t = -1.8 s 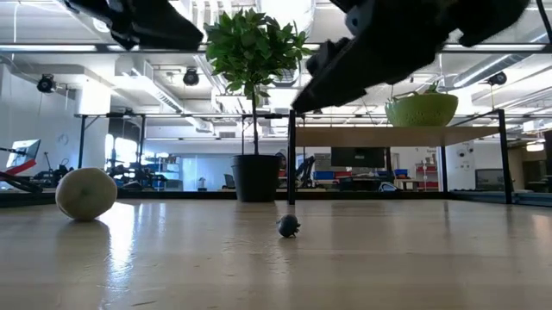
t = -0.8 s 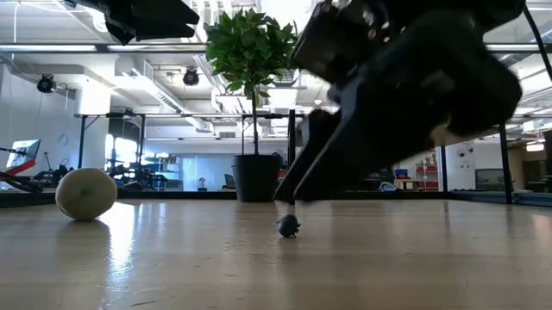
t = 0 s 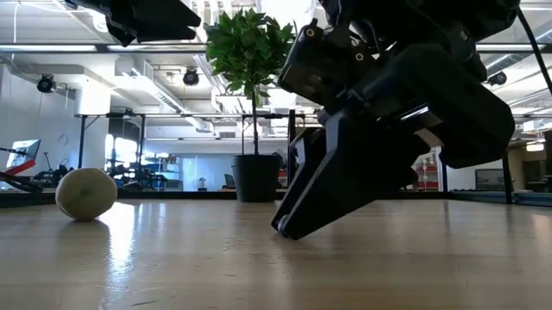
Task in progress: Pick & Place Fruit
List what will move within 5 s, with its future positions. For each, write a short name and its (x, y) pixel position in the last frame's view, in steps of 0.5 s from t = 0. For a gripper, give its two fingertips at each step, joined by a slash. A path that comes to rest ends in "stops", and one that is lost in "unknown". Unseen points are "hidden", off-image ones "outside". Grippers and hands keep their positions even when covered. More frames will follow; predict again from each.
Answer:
robot's left gripper: (192, 29)/(197, 17) (192, 29)/(197, 17) (192, 29)/(197, 17) (192, 29)/(198, 18) (192, 29)/(198, 18) (192, 29)/(198, 18) (192, 30)/(198, 18) (192, 30)/(198, 18) (191, 32)/(185, 20) (164, 65)/(143, 62) (143, 122)/(104, 129)
robot's right gripper: (290, 237)/(278, 231) (286, 236)/(281, 233) (292, 217)/(287, 216) (347, 99)/(343, 101) (382, 59)/(383, 59) (406, 87)/(407, 88) (409, 95)/(412, 96) (405, 91)/(412, 91) (392, 65)/(394, 68) (389, 49)/(389, 51) (389, 48)/(389, 52)

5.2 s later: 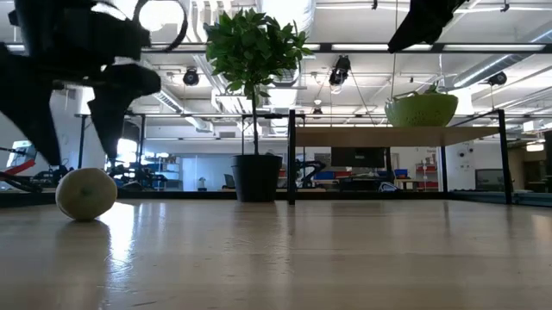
yellow-brown pear: (86, 194) (87, 194) (87, 195) (137, 162) (221, 105) (299, 58) (358, 45) (381, 20) (400, 0) (399, 0) (401, 5)
robot's left gripper: (121, 145)/(72, 151) (109, 174)/(54, 185) (118, 195)/(65, 211) (115, 196)/(70, 209) (175, 171)/(141, 177) (309, 74)/(305, 59) (358, 69)/(357, 48) (390, 21)/(406, 7) outside outside outside
robot's right gripper: (389, 48)/(389, 53) (389, 48)/(389, 53) (393, 60)/(392, 63) (395, 67)/(394, 69) (393, 38)/(392, 40) (441, 3)/(441, 3) (413, 13)/(390, 16) outside outside outside outside

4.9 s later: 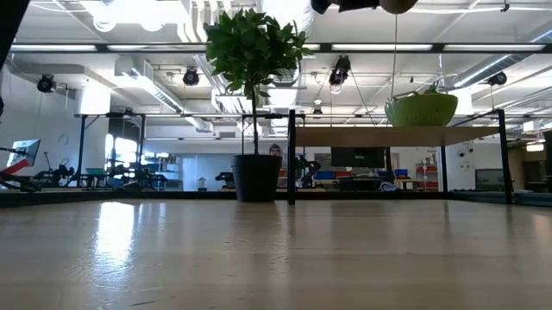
yellow-brown pear: (398, 1) (413, 22) (412, 41) (408, 63) (410, 84) (411, 93) stops
robot's left gripper: outside (325, 44)/(344, 48) (330, 63)/(354, 63) (324, 34)/(341, 15) (317, 23)/(332, 1) (317, 23)/(332, 0) (317, 23)/(332, 0) (317, 23)/(332, 1) (281, 25)/(282, 4) outside outside
robot's right gripper: outside (418, 17)/(408, 20) (406, 39)/(410, 38) (399, 60)/(407, 59) (401, 86)/(411, 84) (402, 97)/(413, 94) (398, 88)/(411, 85) (372, 45)/(381, 52) (364, 15)/(366, 26) (381, 3)/(377, 16) outside

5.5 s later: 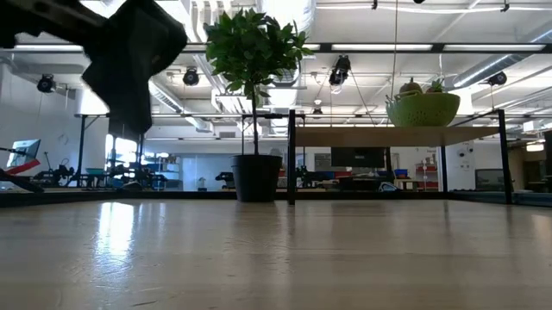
green-handled knife: hidden hidden hidden (146, 240) (147, 237) (147, 237) (147, 237) (147, 237) (147, 237) (147, 235) (171, 229)
robot's left gripper: (149, 107)/outside (94, 242)/outside (176, 235)/(48, 291) (249, 188)/(181, 216) (218, 199)/(166, 212) (135, 195)/(67, 204) (198, 182)/(133, 177) (271, 195)/(233, 202) (236, 223)/(189, 241) (222, 231)/(197, 242) (226, 232)/(221, 234)
robot's right gripper: outside outside outside outside outside outside outside outside outside outside (443, 73)/(438, 77)

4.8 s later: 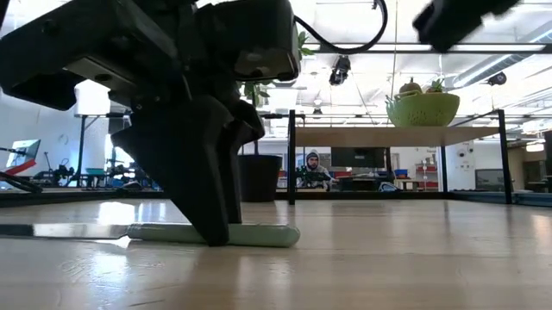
green-handled knife: (147, 233) (207, 223) (236, 219) (251, 216) (263, 212) (268, 210) (282, 193) (303, 168) (323, 142) (336, 101) (347, 68)
robot's left gripper: (215, 235)/(205, 239) (267, 220)/(264, 222) (302, 207)/(301, 208) (308, 205)/(307, 206) (324, 196)/(324, 196) (333, 190)/(333, 190) (332, 189)/(333, 190) (313, 189)/(312, 191) (275, 116)/(275, 112) (249, 27)/(246, 4) (222, 24)/(215, 1)
robot's right gripper: (427, 32)/(422, 37) (441, 90)/(434, 95) (406, 147)/(404, 148) (392, 161)/(383, 168) (382, 195)/(370, 199) (372, 226)/(364, 225) (362, 217)/(361, 217) (368, 213)/(367, 213) (406, 145)/(405, 146) (384, 54)/(384, 53) (375, 69)/(376, 68)

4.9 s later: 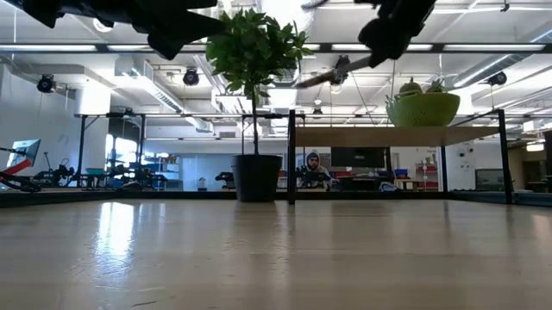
green-handled knife: (347, 68) hidden hidden hidden hidden (376, 125) stops
robot's left gripper: (224, 21)/outside (222, 27)/(215, 5) (222, 27)/(215, 5) (222, 28)/(215, 4) (222, 28)/(215, 4) (220, 35)/(213, 14) (216, 29)/(215, 28) (176, 24)/(176, 24) (155, 58)/(154, 58) (140, 76)/(139, 76) (131, 79)/(130, 78)
robot's right gripper: (372, 64)/(373, 63) (379, 89)/(379, 88) (385, 106)/(385, 105) (386, 117)/(387, 115) (384, 121)/(386, 114) (367, 95)/(368, 92) (333, 55)/(333, 55) (394, 40)/(394, 40) (410, 79)/(410, 79) (435, 89)/(435, 89) (439, 105)/(439, 105)

